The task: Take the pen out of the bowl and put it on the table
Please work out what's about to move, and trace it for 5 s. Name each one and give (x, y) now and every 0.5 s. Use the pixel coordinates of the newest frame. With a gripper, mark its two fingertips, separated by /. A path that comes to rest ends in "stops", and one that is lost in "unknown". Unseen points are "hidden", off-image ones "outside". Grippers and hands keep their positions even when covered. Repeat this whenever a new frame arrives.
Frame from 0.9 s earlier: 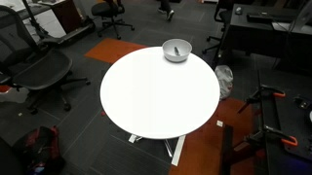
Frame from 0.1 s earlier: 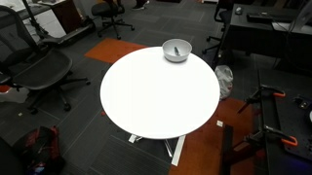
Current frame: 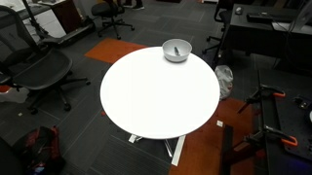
gripper: outside outside outside (205, 7)/(189, 10) (196, 21)/(181, 24) (191, 30)/(176, 33) (188, 38)/(173, 40) (187, 43)/(173, 46) (184, 47)/(171, 51) (183, 50)/(171, 53) (179, 52)/(174, 54)

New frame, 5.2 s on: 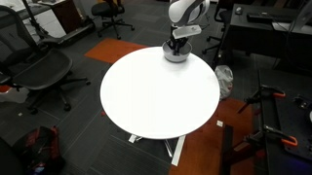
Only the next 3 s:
teal pen: (176, 52) (176, 47) (174, 36) (168, 45) (167, 56) (172, 67) (172, 72)
gripper: (178, 53)/(175, 53) (176, 46)/(173, 47) (173, 34)/(170, 34) (164, 41)/(161, 42) (165, 55)/(162, 56) (170, 66)/(168, 67) (171, 71)/(168, 72)

